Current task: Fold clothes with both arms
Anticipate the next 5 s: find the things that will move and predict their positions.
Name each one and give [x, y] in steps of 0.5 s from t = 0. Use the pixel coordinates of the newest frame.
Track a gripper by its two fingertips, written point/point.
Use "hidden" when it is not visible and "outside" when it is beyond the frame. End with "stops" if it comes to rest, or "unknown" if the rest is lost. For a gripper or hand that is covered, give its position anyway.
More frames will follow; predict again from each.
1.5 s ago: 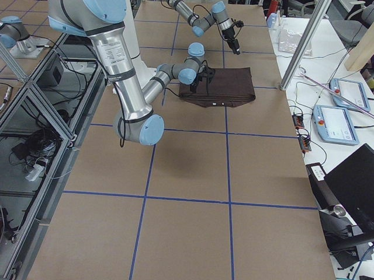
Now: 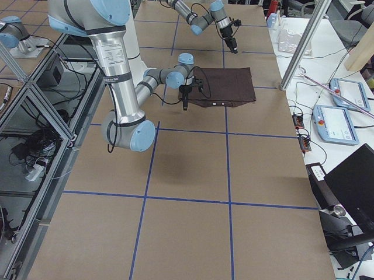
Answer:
robot's left gripper: [233, 53]/[236, 53] [233, 52]/[236, 53] [233, 52]/[236, 53] [233, 52]/[236, 53] [233, 52]/[236, 53] [233, 52]/[236, 52] [233, 51]/[236, 52] [218, 55]/[222, 55] [191, 65]/[195, 66] [181, 69]/[185, 70] [178, 70]/[181, 72]
robot's right gripper: [185, 100]/[185, 110] [191, 88]/[187, 97] [193, 89]/[187, 96] [192, 91]/[185, 97] [190, 92]/[183, 98] [188, 93]/[184, 98] [186, 95]/[185, 95] [184, 92]/[184, 92] stops

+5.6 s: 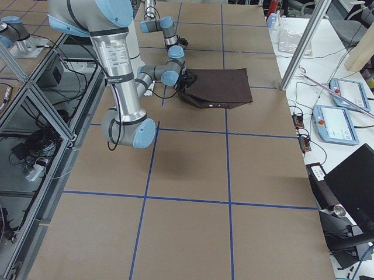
dark brown shirt: [215, 87] [211, 89] [205, 90] [209, 91] [213, 92] stops
robot's left gripper: [179, 70]/[179, 70] [176, 64]/[176, 64] [178, 56]/[178, 56] [198, 57]/[198, 57] [217, 62]/[217, 62] [238, 61]/[240, 63] [232, 54]/[236, 57] [228, 55]/[230, 56] stops
robot's right gripper: [183, 91]/[183, 91] [173, 88]/[173, 88] [174, 81]/[174, 81] [196, 83]/[195, 83] [215, 90]/[215, 90] [241, 91]/[235, 98] [243, 86]/[234, 96] [222, 85]/[220, 88] [218, 88]/[218, 88] [220, 93]/[220, 93] [230, 95]/[230, 95]

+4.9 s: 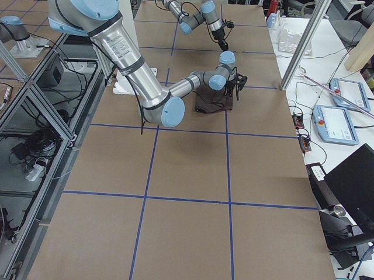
robot's left gripper: [227, 56]/[227, 56] [227, 56]/[227, 56] [227, 56]/[227, 56] [227, 55]/[227, 56] [227, 55]/[227, 55] [226, 58]/[226, 58] [224, 73]/[224, 73] [226, 79]/[226, 79] [242, 74]/[242, 74] [244, 51]/[244, 51] [236, 22]/[236, 22]
robot's right gripper: [230, 96]/[230, 96] [219, 87]/[219, 87] [212, 86]/[212, 86] [218, 90]/[218, 90] [237, 96]/[237, 96] [250, 92]/[250, 92] [251, 97]/[251, 97] [250, 97]/[250, 97] [249, 98]/[249, 98] [253, 108]/[253, 108] [259, 140]/[259, 140]

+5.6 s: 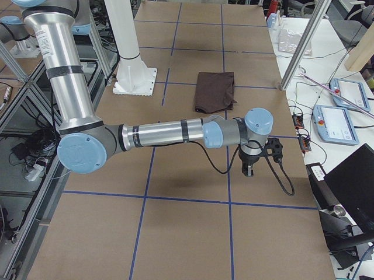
robot's right gripper: [244, 170]/[244, 171] [221, 170]/[222, 180] [217, 166]/[218, 186] [216, 167]/[216, 187] [215, 165]/[217, 185] [216, 164]/[218, 183] stops

